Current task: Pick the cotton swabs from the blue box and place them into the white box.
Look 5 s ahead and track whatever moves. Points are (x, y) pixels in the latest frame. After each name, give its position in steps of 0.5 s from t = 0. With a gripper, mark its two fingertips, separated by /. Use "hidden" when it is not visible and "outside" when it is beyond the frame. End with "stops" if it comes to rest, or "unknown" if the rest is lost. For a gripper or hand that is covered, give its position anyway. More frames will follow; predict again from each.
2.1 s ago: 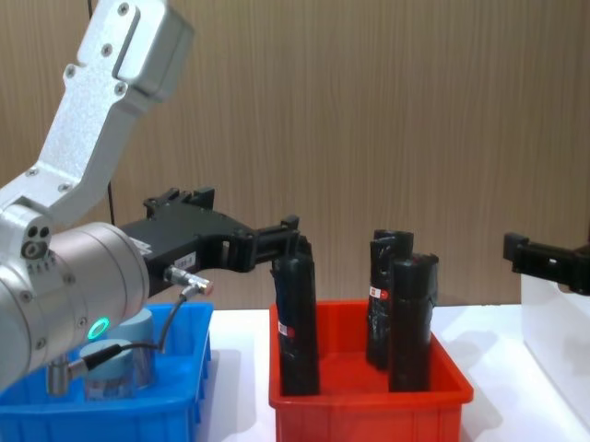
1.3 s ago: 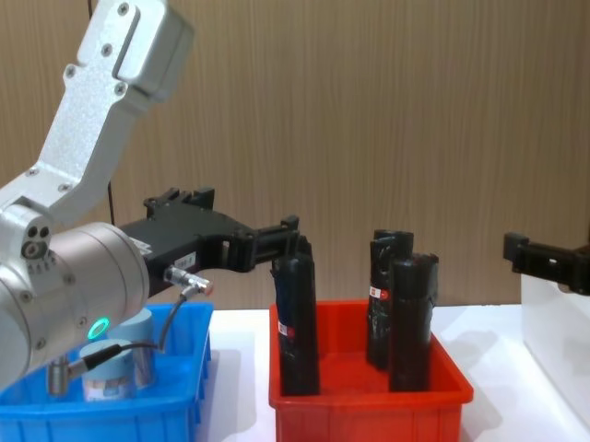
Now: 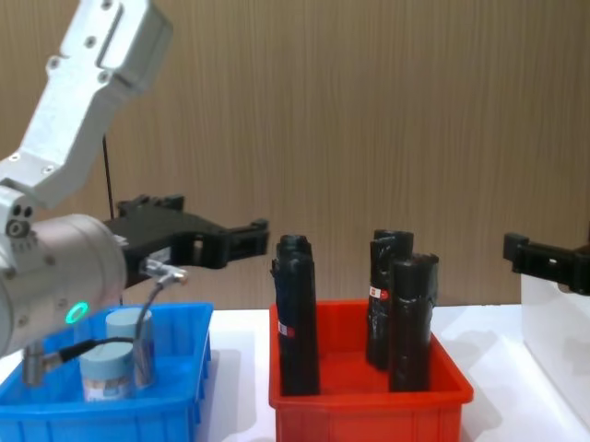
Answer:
cotton swab jar with blue lid: (109, 379) (109, 379) (109, 379) (109, 379) (109, 379) (109, 379) (109, 379) (109, 378) (119, 352) (153, 290) (214, 215)
left gripper: (262, 231)/(176, 204) (219, 263)/(135, 242) (177, 294)/(93, 279) (142, 323)/(59, 312) (135, 341)/(56, 331) (134, 349)/(57, 343) (133, 354)/(60, 349) (131, 354)/(74, 350) (138, 327)/(91, 321) (172, 264)/(126, 253) (232, 186)/(187, 175)

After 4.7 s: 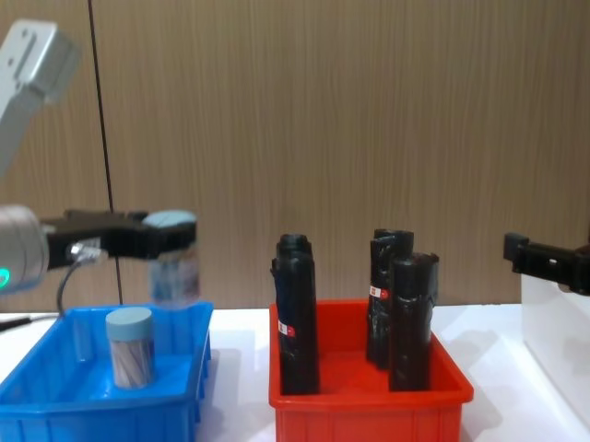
cotton swab jar with blue lid: (172, 260) (242, 186) (291, 168) (332, 156) (340, 160) (347, 163) stops
left gripper: (191, 233)/(146, 221) (259, 155)/(214, 144) (307, 133)/(268, 126) (348, 117)/(313, 113) (355, 120)/(321, 116) (362, 122)/(327, 118) stops
right gripper: (510, 246)/(588, 228) (510, 246)/(588, 228) (510, 246)/(588, 228) (510, 246)/(588, 228) (508, 246)/(588, 228) (501, 243)/(583, 224) (469, 226)/(546, 201) (437, 211)/(509, 183) (406, 208)/(472, 185) (378, 204)/(440, 184) (359, 204)/(419, 183)

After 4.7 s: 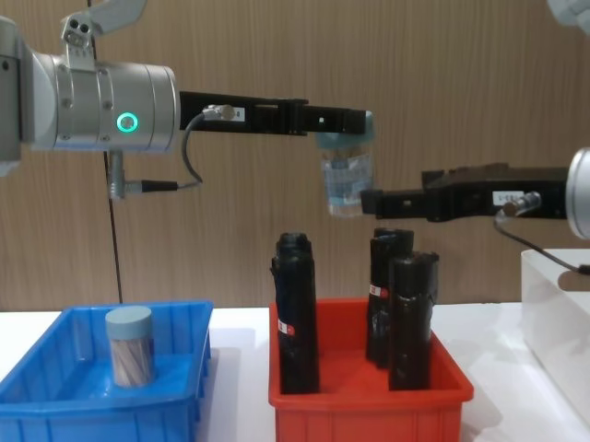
cotton swab jar with blue lid: (348, 164) (348, 164) (348, 164) (350, 162) (354, 157) (355, 148) (354, 142) (399, 150) (444, 158) (502, 167) (572, 181)
left gripper: (363, 122)/(329, 119) (363, 122)/(329, 119) (363, 122)/(329, 119) (363, 121)/(329, 118) (362, 120)/(328, 117) (369, 122)/(308, 113) (371, 122)/(302, 111) stops
right gripper: (367, 202)/(428, 181) (354, 205)/(413, 184) (341, 208)/(399, 187) (334, 208)/(387, 189) (338, 203)/(380, 189) (336, 193)/(378, 180) (337, 189)/(380, 177) (380, 194)/(423, 184) (423, 200)/(467, 192) (479, 206)/(523, 199) (549, 218)/(588, 213)

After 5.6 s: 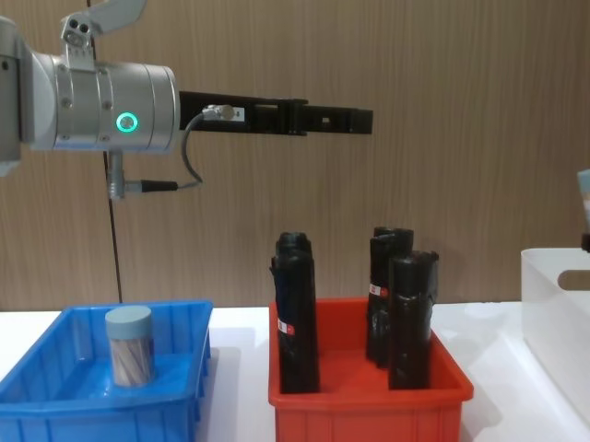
cotton swab jar with blue lid: (588, 214) (588, 274) hidden hidden hidden hidden hidden hidden hidden hidden hidden
left gripper: (370, 122)/(302, 111) (370, 122)/(302, 111) (370, 122)/(302, 111) (370, 122)/(302, 111) (370, 122)/(302, 111) (354, 155)/(287, 140) (338, 188)/(271, 169) (319, 212)/(245, 187) (301, 225)/(218, 196) (293, 227)/(206, 198) (293, 227)/(206, 198)
right gripper: (586, 242)/(588, 237) (588, 249)/(588, 239) (588, 250)/(588, 239) (588, 248)/(588, 237) (588, 248)/(588, 237) (577, 253)/(588, 240) (566, 258)/(588, 243) (545, 260)/(588, 243) (524, 254)/(588, 237) (510, 246)/(588, 229) (504, 247)/(585, 229)

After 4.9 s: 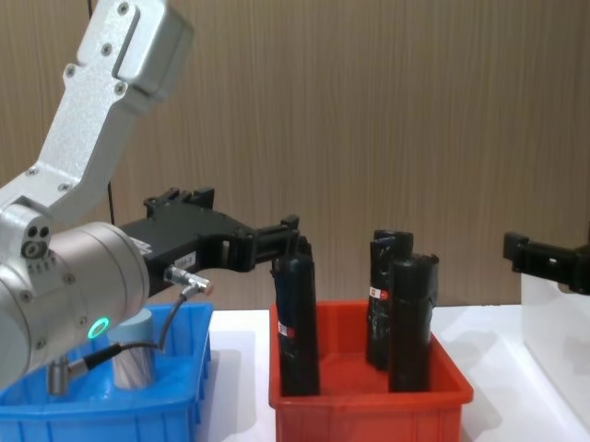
right gripper: (509, 245)/(588, 227) (484, 256)/(565, 237) (441, 275)/(514, 254) (424, 284)/(492, 265) (425, 287)/(490, 271) (427, 290)/(488, 278) (425, 287)/(484, 278) (412, 284)/(469, 275) (401, 284)/(457, 274) (390, 280)/(439, 270) (384, 275)/(425, 266)

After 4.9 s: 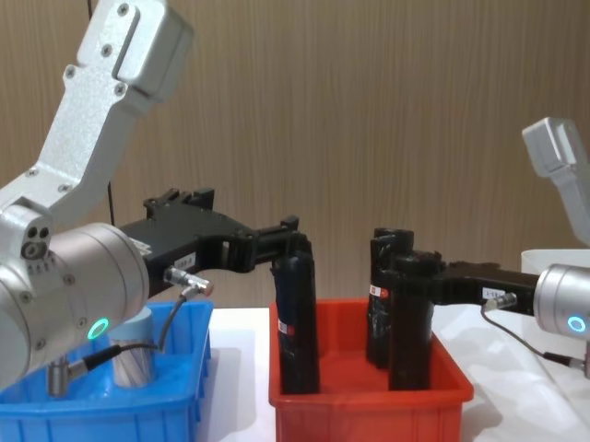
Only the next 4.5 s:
black trash bag roll: (412, 329) (406, 312) (408, 274) (455, 201) (540, 150) hidden hidden hidden hidden hidden
right gripper: (384, 279)/(426, 270) (383, 260)/(421, 252) (389, 220)/(427, 212) (436, 145)/(477, 138) (522, 94)/(556, 87) outside outside outside outside outside

